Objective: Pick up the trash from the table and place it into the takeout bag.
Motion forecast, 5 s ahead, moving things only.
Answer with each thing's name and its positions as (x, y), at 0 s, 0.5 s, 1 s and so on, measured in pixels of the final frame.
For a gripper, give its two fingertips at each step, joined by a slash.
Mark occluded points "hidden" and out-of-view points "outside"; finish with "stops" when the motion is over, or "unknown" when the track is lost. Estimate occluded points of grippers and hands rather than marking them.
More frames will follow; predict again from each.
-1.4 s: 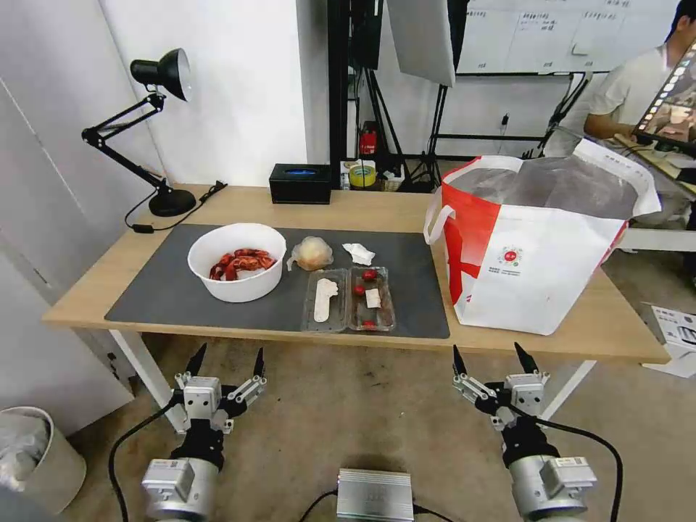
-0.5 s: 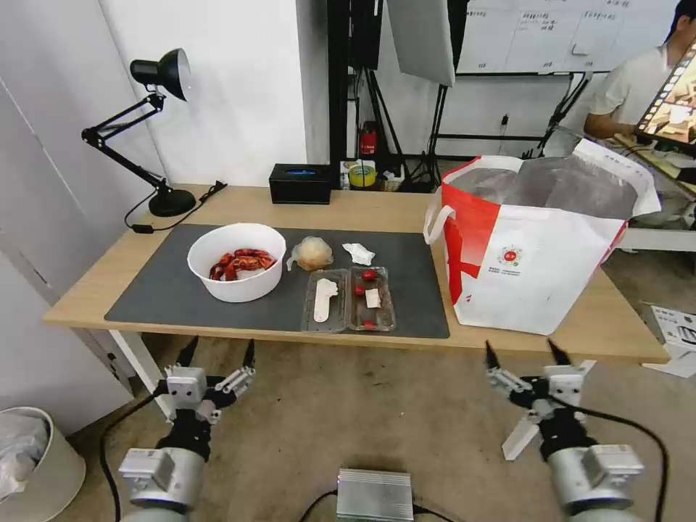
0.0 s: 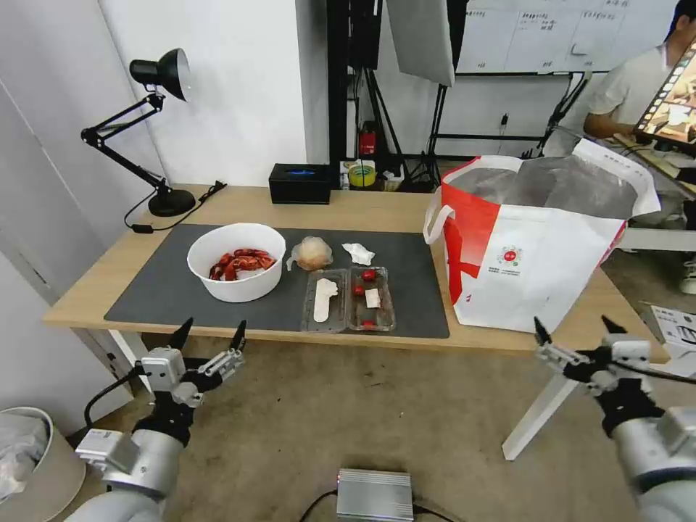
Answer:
robot's left gripper: (191, 322)/(246, 323) (200, 325)/(254, 328) (220, 329)/(264, 320) (260, 334)/(286, 306) (290, 334)/(312, 303) (328, 332)/(345, 298) (345, 334)/(361, 299) (342, 336)/(357, 301) (346, 338)/(361, 304) (333, 336)/(349, 303) (320, 326)/(335, 293)
robot's right gripper: (606, 317)/(539, 318) (605, 319)/(538, 319) (597, 319)/(532, 320) (594, 321)/(530, 323) (597, 326)/(532, 327) (611, 332)/(544, 331) (618, 338)/(549, 336) (615, 342)/(547, 340) (616, 344)/(548, 341) (615, 346)/(547, 343) (610, 348)/(543, 345)

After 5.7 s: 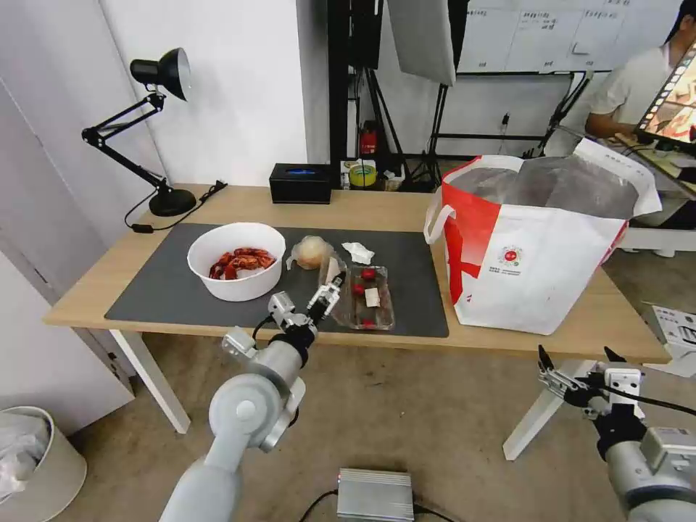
robot's left gripper: (325, 302)/(346, 274) (339, 298)/(369, 279) (329, 295)/(366, 294) (329, 288)/(345, 293) (360, 294)/(360, 294) (377, 302)/(377, 302) (377, 306)/(377, 306) (373, 310)/(373, 310) stops
robot's right gripper: (607, 351)/(541, 348) (608, 354)/(542, 350) (601, 353)/(537, 349) (562, 340)/(505, 337) (530, 326)/(479, 321) (496, 315)/(452, 309) (462, 310)/(429, 294) (435, 302)/(408, 282) (408, 299)/(383, 278) (398, 302)/(372, 281) (384, 300)/(372, 291)

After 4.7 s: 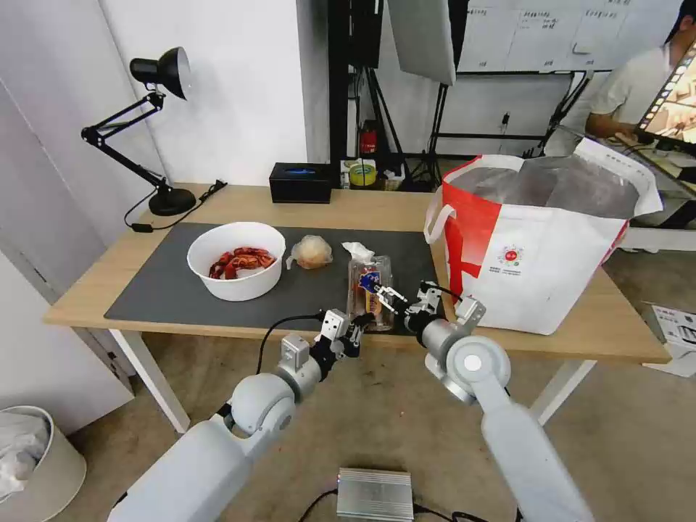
clear plastic clamshell box: (370, 294) (370, 296) (370, 298) (372, 296) (385, 283) (432, 234) (484, 203) (534, 178) (572, 165) (559, 185) hidden
robot's left gripper: (371, 314)/(371, 314) (369, 312)/(369, 312) (355, 290)/(364, 294) (295, 285)/(326, 293) (246, 298)/(290, 304) (220, 305)/(265, 309) (210, 305)/(258, 307) (206, 305)/(255, 306) (206, 306)/(254, 307) (209, 310)/(257, 310) (206, 312)/(253, 312)
robot's right gripper: (392, 302)/(371, 286) (381, 300)/(374, 295) (380, 299)/(380, 299) (383, 292)/(383, 292) (391, 277)/(391, 277) (442, 226)/(442, 226) (523, 159)/(523, 159) (601, 118)/(601, 118) (600, 138)/(600, 137) (583, 175)/(582, 173) (578, 195)/(570, 168)

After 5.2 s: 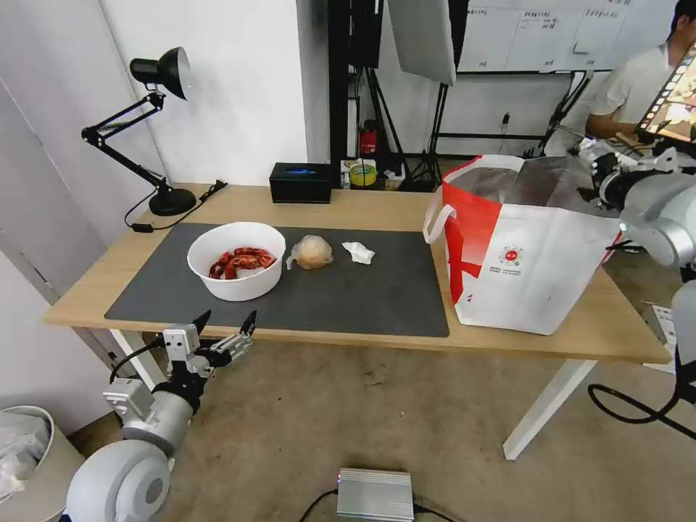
robot's left gripper: (207, 313)/(254, 312) (201, 310)/(249, 309) (195, 309)/(243, 307) (191, 311)/(240, 310) (184, 315)/(236, 317) (185, 318)/(236, 320) (185, 318)/(237, 320) (184, 320)/(236, 322) (188, 325)/(240, 327) stops
robot's right gripper: (581, 190)/(571, 152) (584, 145)/(561, 105) (543, 181)/(492, 177) (533, 239)/(476, 243) (513, 290)/(459, 292) (487, 331)/(435, 332) (480, 334)/(429, 335) (461, 314)/(412, 317) (444, 272)/(398, 274) (417, 242)/(374, 242) (396, 221)/(356, 221)

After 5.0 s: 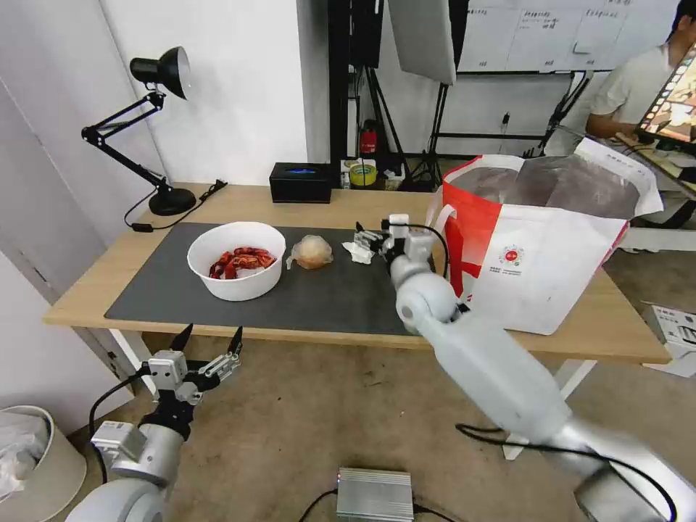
crumpled white tissue: (359, 253) (359, 253) (359, 253) (359, 253) (361, 253) (361, 248) (362, 243) (388, 237) (430, 230) (473, 223) (525, 183)
robot's left gripper: (189, 327)/(241, 329) (189, 330)/(240, 331) (192, 332)/(242, 333) (193, 333)/(244, 335) (196, 335)/(246, 337) (196, 336)/(246, 337) (194, 335)/(244, 336) (188, 333)/(239, 334) (194, 335)/(244, 336) (205, 338)/(255, 341) (199, 335)/(250, 338)
robot's right gripper: (396, 221)/(356, 221) (382, 231)/(345, 230) (383, 244)/(347, 244) (380, 252)/(345, 253) (373, 253)/(353, 254) (365, 256)/(365, 256) (363, 244)/(363, 244) (359, 232)/(359, 232) (403, 251)/(403, 251) (465, 235)/(465, 235) (530, 186)/(530, 186)

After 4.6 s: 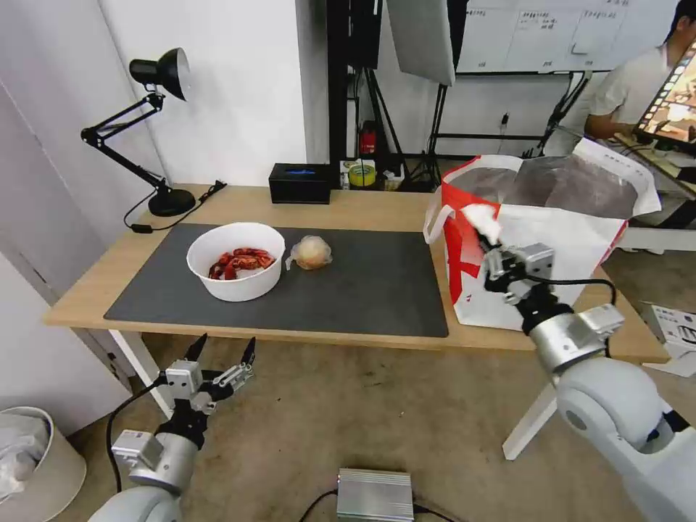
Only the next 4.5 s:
crumpled white tissue: (482, 222) (536, 174) (590, 126) (604, 116) (560, 164) (541, 202) hidden hidden hidden hidden
robot's left gripper: (203, 337)/(254, 339) (199, 335)/(250, 337) (206, 329)/(256, 331) (205, 325)/(254, 327) (204, 324)/(253, 326) (207, 326)/(255, 328) (205, 325)/(254, 327) (201, 326)/(250, 327) (195, 327)/(245, 327) (193, 329)/(243, 329)
robot's right gripper: (477, 228)/(477, 228) (550, 169)/(550, 169) (611, 105)/(611, 105) (603, 132)/(603, 132) (556, 175)/(552, 174) (575, 185)/(543, 176) (583, 165)/(537, 149) (570, 137)/(517, 134) (545, 180)/(484, 190) (530, 260)/(472, 267)

